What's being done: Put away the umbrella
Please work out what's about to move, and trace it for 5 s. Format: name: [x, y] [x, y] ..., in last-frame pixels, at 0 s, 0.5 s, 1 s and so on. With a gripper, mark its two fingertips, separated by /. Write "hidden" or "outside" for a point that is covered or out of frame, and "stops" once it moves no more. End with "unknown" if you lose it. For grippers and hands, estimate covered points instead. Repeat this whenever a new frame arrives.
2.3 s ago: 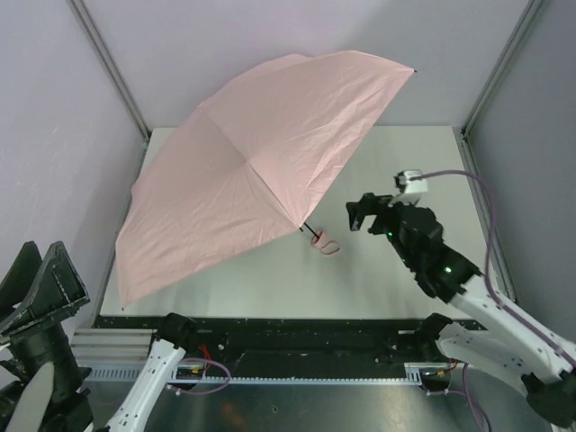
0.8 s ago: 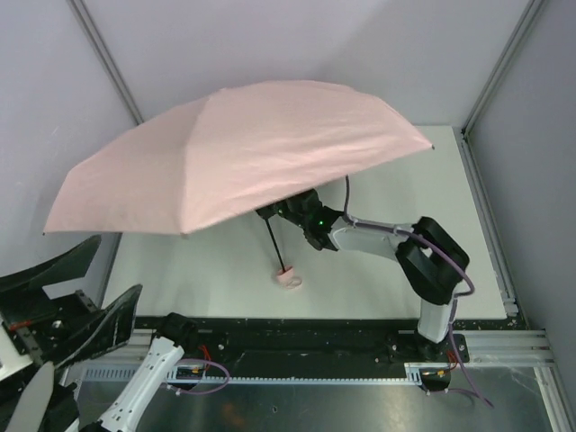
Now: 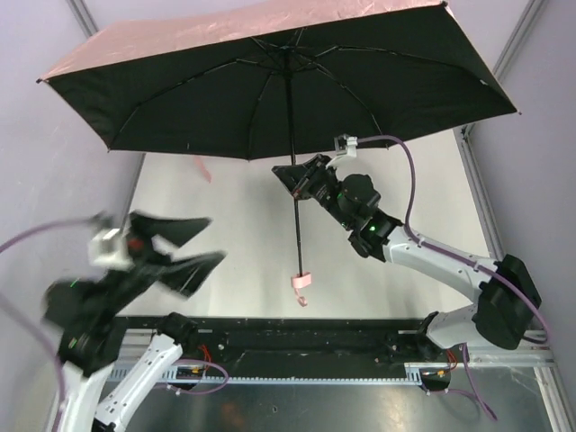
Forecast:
pink umbrella with black lining: [281, 99] [275, 106] [286, 106] [276, 117] [267, 134] [249, 151] [246, 141] [269, 132] [290, 132] [301, 144] [307, 140]
robot's left gripper: [210, 217]/[224, 249] [270, 227]/[284, 232] [285, 227]/[292, 236] [287, 228]/[292, 235] [289, 227]/[293, 232] [284, 224]/[284, 224] [278, 230]/[278, 230] [270, 230]/[280, 236] [292, 240]/[301, 245] [301, 257]/[301, 257] [311, 258]/[311, 259]
robot's right gripper: [276, 167]/[276, 167] [263, 173]/[264, 173] [268, 169]/[269, 169] [251, 191]/[252, 190] [251, 190]/[251, 190] [248, 192]/[253, 187] [239, 184]/[256, 171] [244, 177]/[245, 177] [272, 173]/[273, 173] [300, 151]/[313, 153] [316, 131]/[318, 141]

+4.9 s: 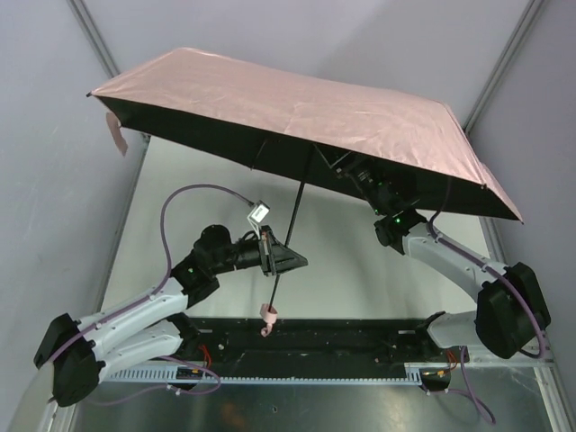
pink umbrella with black lining: [306, 144] [310, 131] [307, 113] [315, 126] [323, 134] [322, 137] [324, 137] [325, 138] [327, 142] [332, 140] [340, 126]
robot's left gripper: [307, 260]/[307, 260] [316, 250]/[316, 251] [322, 242]/[322, 243] [322, 250]/[322, 251] [325, 258]/[325, 258] [325, 260]/[325, 260] [326, 257]/[326, 257] [322, 239]/[323, 239] [316, 224]/[323, 226] [314, 276]/[323, 280] [313, 250]/[313, 250]
robot's right gripper: [314, 135]/[319, 141] [306, 136]/[309, 150] [319, 121]/[319, 133] [321, 112]/[318, 118] [315, 105]/[315, 109] [322, 103]/[326, 111] [320, 104]/[323, 108] [325, 107]/[325, 108] [318, 115]/[318, 116] [323, 116]/[323, 117] [338, 108]/[339, 109]

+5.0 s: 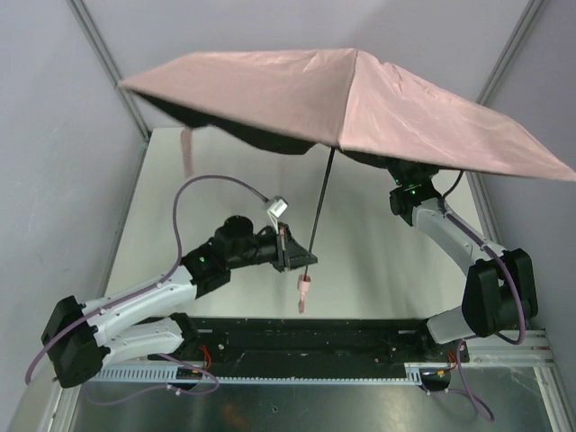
pink umbrella with black lining: [345, 124] [301, 146] [302, 174] [325, 171] [312, 184] [302, 203] [305, 239] [301, 235] [300, 246] [300, 252] [321, 224]
robot's left gripper: [316, 256]/[316, 256] [309, 200]/[310, 200] [307, 226]/[314, 228] [281, 249]/[289, 264] [220, 234]/[229, 262] [187, 222]/[202, 242] [224, 222]/[246, 229] [227, 212]/[250, 218] [260, 212]/[279, 225] [259, 222]/[275, 233] [243, 222]/[256, 233]
robot's right gripper: [337, 109]/[337, 110] [297, 185]/[298, 185] [302, 200]/[303, 201] [323, 188]/[324, 190] [301, 199]/[301, 200] [305, 226]/[307, 227] [313, 260]/[315, 261] [310, 250]/[311, 249] [314, 260]/[314, 257] [314, 265]/[314, 261] [322, 242]/[324, 240]

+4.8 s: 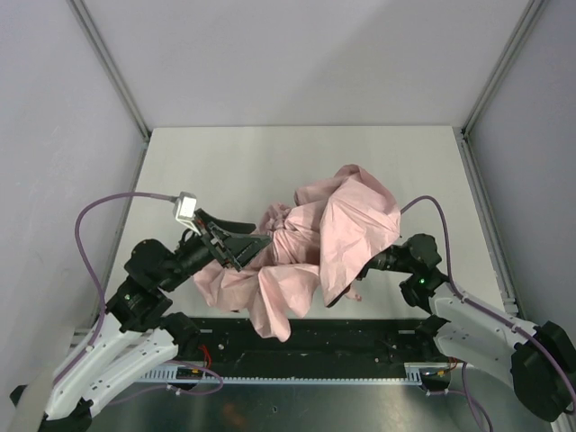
pink umbrella with black lining: [301, 250] [341, 197] [353, 196] [351, 198] [349, 201] [350, 200] [354, 202] [348, 210] [333, 224] [320, 240] [314, 247]
robot's left gripper: [256, 224]/[271, 234] [239, 216]/[251, 231] [293, 228]/[299, 233] [298, 228]/[306, 231] [259, 214]/[268, 231] [327, 225]/[337, 234] [306, 217]/[306, 217] [291, 234]/[296, 236] [276, 249]/[286, 273] [248, 214]/[268, 229] [276, 208]/[298, 213]
robot's right gripper: [317, 262]/[317, 258] [337, 219]/[339, 218] [345, 215]/[348, 216] [346, 214]/[349, 215] [345, 221]/[347, 220] [334, 226]/[337, 225] [352, 222]/[356, 221] [343, 227]/[346, 226] [340, 239]/[342, 237] [331, 252]/[332, 248] [329, 254]/[329, 250]

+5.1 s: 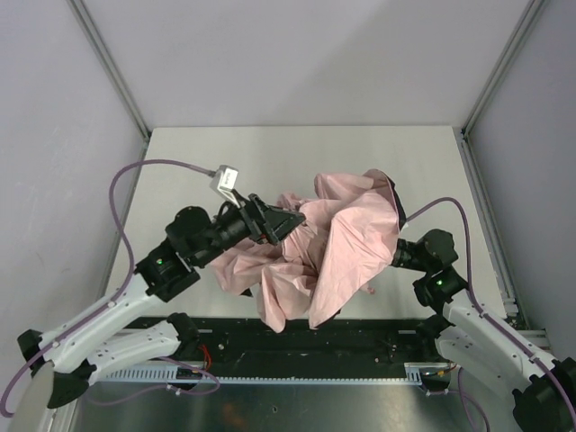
pink umbrella with black lining: [314, 247] [318, 248] [298, 230] [269, 213] [258, 212] [256, 212] [265, 213] [270, 216] [266, 216] [261, 212] [257, 210]
robot's left gripper: [283, 208]/[303, 214] [310, 209]/[316, 212] [290, 195]/[295, 197] [250, 178]/[256, 177] [237, 176]/[244, 175] [233, 179]/[240, 177] [248, 182]/[253, 179] [255, 187]/[260, 185] [248, 185]/[253, 185] [240, 180]/[246, 179] [238, 180]/[244, 178]
robot's right gripper: [329, 255]/[329, 250] [324, 258]/[324, 254] [325, 257]/[339, 239] [325, 259]/[337, 246] [287, 247]/[307, 233] [276, 249]/[276, 249] [254, 271]/[254, 271] [259, 287]/[263, 279] [291, 264]/[299, 256] [289, 273]/[296, 264] [281, 252]/[284, 251]

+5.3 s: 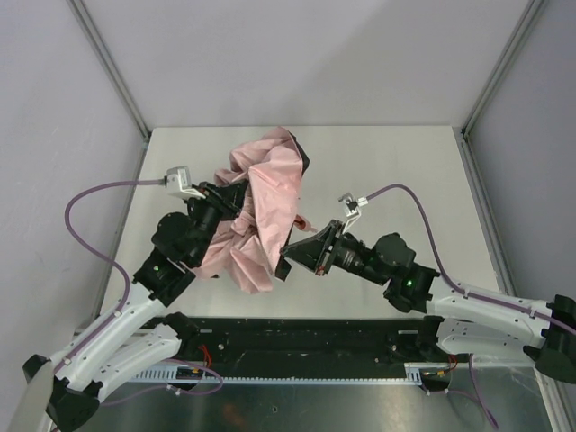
pink umbrella with black lining: [257, 210] [254, 204] [253, 203] [263, 191] [280, 167] [297, 147] [301, 147] [301, 154] [300, 159] [302, 161] [306, 168]
robot's left gripper: [238, 180]/[244, 178] [233, 173]/[238, 171] [232, 173]/[238, 171] [235, 173]/[241, 170] [253, 119]/[258, 117] [284, 114]/[287, 113] [289, 114]/[291, 114] [285, 111]/[288, 112] [290, 118]/[293, 119] [293, 124]/[296, 129] [295, 142]/[299, 150]
robot's right gripper: [281, 249]/[281, 249] [275, 298]/[274, 291] [274, 264]/[282, 257] [265, 226]/[274, 223] [285, 188]/[285, 188] [262, 203]/[267, 197] [281, 192]/[291, 188] [274, 201]/[274, 201] [252, 231]/[253, 229] [332, 225]/[347, 215] [369, 175]/[384, 183]

